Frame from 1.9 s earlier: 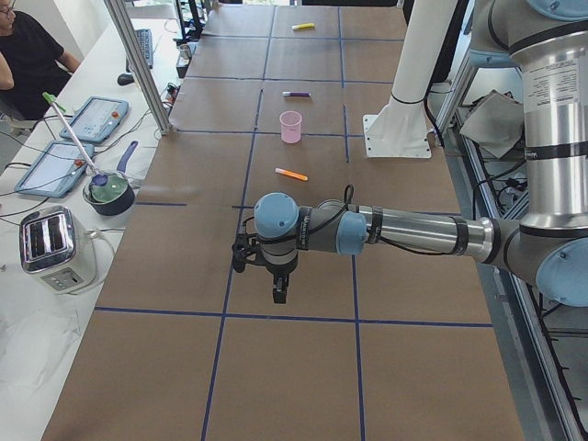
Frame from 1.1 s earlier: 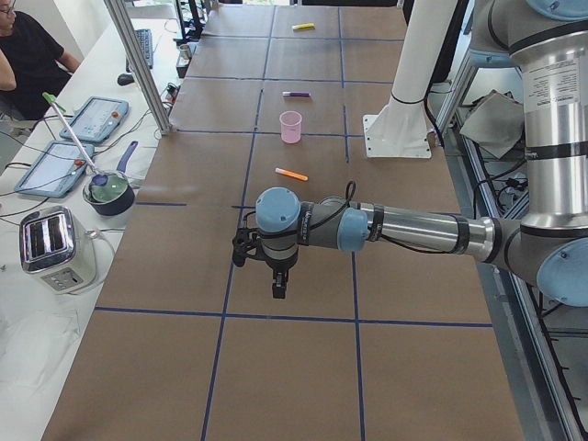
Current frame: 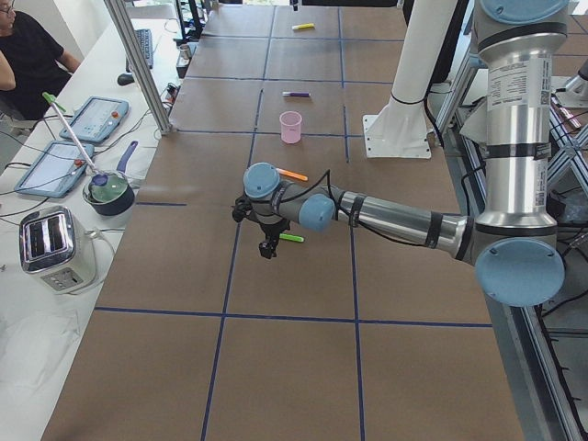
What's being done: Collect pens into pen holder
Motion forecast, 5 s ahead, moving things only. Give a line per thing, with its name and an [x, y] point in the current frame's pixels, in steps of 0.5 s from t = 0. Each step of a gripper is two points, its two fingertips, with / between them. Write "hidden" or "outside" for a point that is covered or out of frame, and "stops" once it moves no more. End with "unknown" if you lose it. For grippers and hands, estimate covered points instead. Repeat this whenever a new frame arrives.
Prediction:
green pen: [287, 237] [287, 237] [287, 237] [287, 237] [287, 237] [284, 229] [280, 218] [275, 180] [269, 127] [274, 117] [280, 111]
robot's left gripper: [274, 257]/[286, 232] [274, 239]/[286, 217] [270, 242]/[280, 222] [269, 244]/[279, 225] [273, 243]/[281, 228] [276, 241]/[281, 232] [275, 228]/[277, 225] [265, 175]/[267, 172] [261, 122]/[263, 119] [274, 107]/[276, 105] [279, 103]/[281, 101]

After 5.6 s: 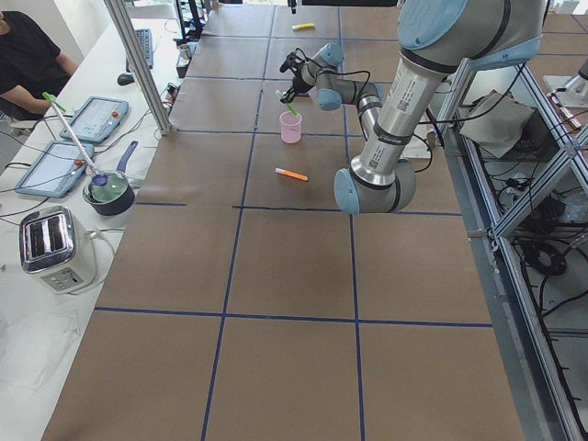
yellow pen: [303, 27] [303, 27] [303, 27] [303, 27] [303, 27] [303, 27] [303, 27] [303, 27] [294, 27] [284, 28] [274, 31]
robot's left gripper: [282, 102]/[284, 99] [279, 105]/[287, 92] [263, 115]/[274, 100] [247, 148]/[260, 132] stops
robot's right gripper: [295, 16]/[291, 10] [295, 17]/[291, 10] [295, 21]/[292, 15] [297, 26]/[293, 20] [301, 29]/[298, 23] [301, 30]/[299, 24] [301, 32]/[299, 27] [301, 32]/[300, 28] [299, 31]/[298, 30] [284, 29]/[283, 28] [270, 31]/[269, 30]

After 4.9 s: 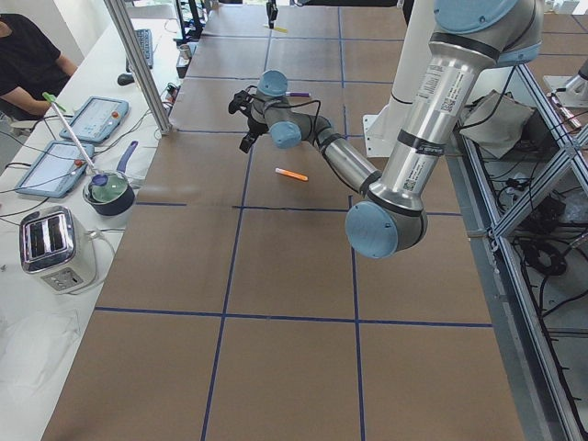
yellow pen: [276, 28] [267, 43] [268, 58] [271, 73] hidden hidden hidden hidden hidden hidden hidden
orange pen: [291, 175] [291, 175] [291, 175] [291, 175] [291, 175] [291, 175] [291, 175] [291, 175] [291, 175] [291, 175] [288, 163]
robot's left gripper: [246, 152]/[259, 136] [246, 155]/[259, 138] [246, 155]/[259, 139] [245, 155]/[258, 139] [245, 157]/[258, 141] [245, 157]/[258, 141] [248, 159]/[260, 142] [267, 169]/[278, 153] [280, 175]/[290, 160] [283, 180]/[292, 166] [286, 178]/[289, 174]
robot's right gripper: [272, 31]/[271, 30] [261, 42]/[260, 40] [264, 63]/[264, 62] [267, 77]/[267, 76] [274, 90]/[274, 89] [280, 101]/[280, 100] [283, 103]/[282, 98] [279, 85]/[278, 79] [271, 69]/[271, 64] [269, 63]/[270, 58] [269, 63]/[270, 58]

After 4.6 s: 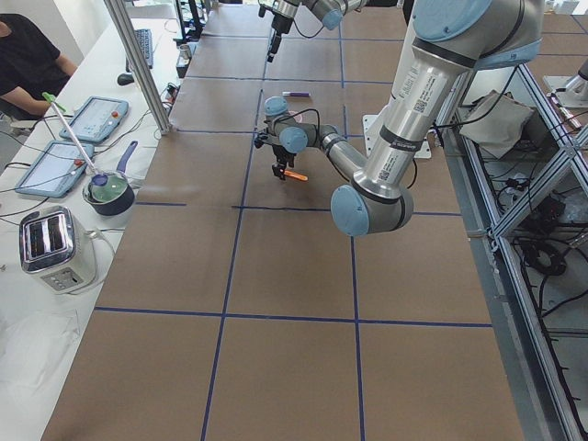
orange pen: [291, 175] [288, 161] [284, 147] [282, 129] [283, 108] [286, 113] [290, 124] [291, 125] [291, 126] hidden hidden
robot's left gripper: [283, 180]/[292, 167] [286, 178]/[289, 174] [281, 161]/[283, 158] [271, 120]/[273, 117] [275, 104]/[277, 100] [279, 107]/[280, 103] [277, 111]/[282, 103] [274, 112]/[284, 97] [262, 129]/[273, 114] [258, 140]/[269, 125] [258, 142]/[269, 126]
robot's right gripper: [269, 63]/[270, 58] [269, 63]/[270, 58] [268, 61]/[269, 56] [268, 56]/[268, 51] [267, 55]/[267, 50] [267, 55]/[267, 50] [267, 56]/[267, 50] [270, 60]/[270, 54] [282, 81]/[282, 73] [289, 92]/[290, 84] [294, 96]/[295, 87]

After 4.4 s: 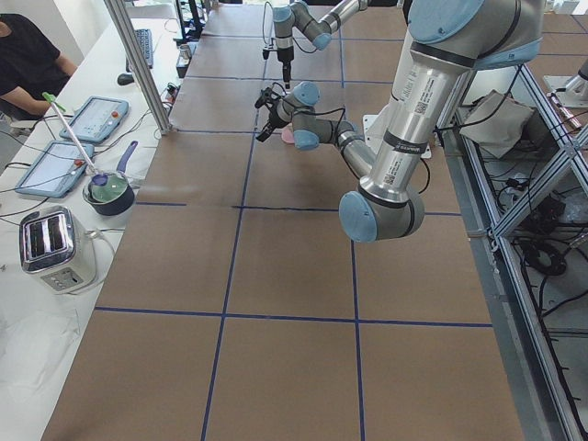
purple pen: hidden hidden hidden hidden hidden hidden [281, 80] [284, 90] [287, 96] hidden hidden
robot's left gripper: [258, 139]/[269, 124] [258, 142]/[269, 126] [258, 142]/[269, 127] [258, 141]/[269, 126] [258, 141]/[269, 126] [258, 142]/[269, 126] [256, 154]/[267, 138] [255, 156]/[266, 140] [255, 157]/[265, 141] [255, 156]/[266, 140] [256, 168]/[267, 153]
robot's right gripper: [288, 90]/[289, 82] [293, 95]/[294, 87] [296, 98]/[297, 90] [296, 99]/[296, 93] [294, 96]/[294, 95] [287, 89]/[287, 87] [280, 82]/[280, 81] [285, 92]/[285, 91] [285, 100]/[285, 99] [287, 104]/[287, 100] [288, 92]/[285, 86]

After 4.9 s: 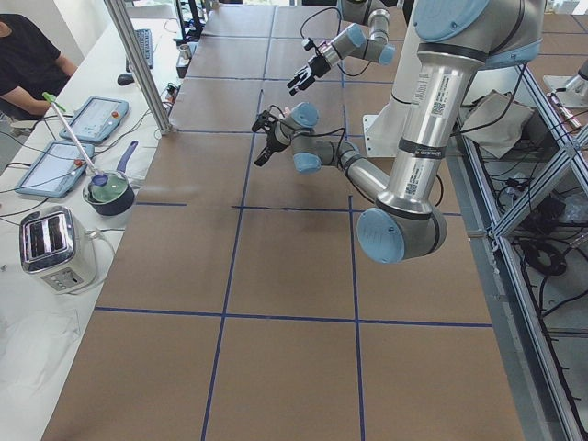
robot's left gripper: [256, 164]/[267, 148] [248, 197]/[263, 183] [229, 225]/[247, 207] [219, 251]/[238, 226] [240, 290]/[252, 260] [252, 302]/[259, 270] [255, 296]/[260, 264] [255, 296]/[261, 264] [263, 302]/[268, 270] [264, 303]/[269, 270] [258, 309]/[267, 277]
robot's right gripper: [288, 95]/[287, 89] [275, 76]/[274, 70] [265, 44]/[264, 37] [266, 15]/[264, 10] [275, 12]/[273, 7] [281, 11]/[280, 5] [282, 7]/[280, 0] [287, 1]/outside [294, 1]/outside [299, 4]/outside [300, 5]/outside

